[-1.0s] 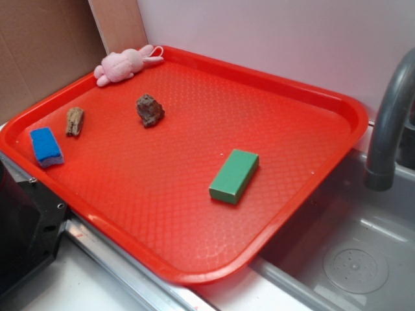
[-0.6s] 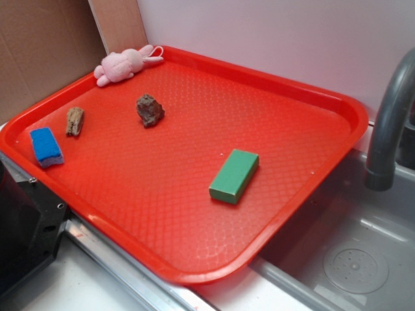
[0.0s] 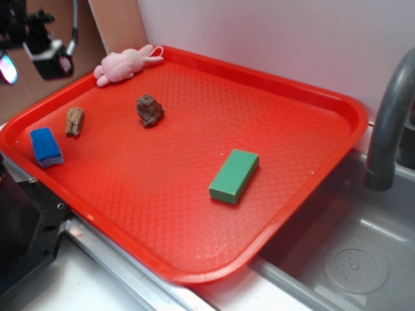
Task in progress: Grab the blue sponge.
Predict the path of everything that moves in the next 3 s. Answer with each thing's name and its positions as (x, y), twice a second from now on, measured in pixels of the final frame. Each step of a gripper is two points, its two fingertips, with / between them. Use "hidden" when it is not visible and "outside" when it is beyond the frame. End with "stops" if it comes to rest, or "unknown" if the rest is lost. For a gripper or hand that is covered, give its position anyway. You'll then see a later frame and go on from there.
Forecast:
blue sponge: (47, 147) (47, 147) (46, 147) (61, 137) (89, 88) (102, 1) hidden
robot's right gripper: (10, 76)/(55, 70) (24, 129)/(70, 116) (24, 140)/(69, 137) (55, 143)/(87, 143) (78, 92)/(111, 86) outside outside

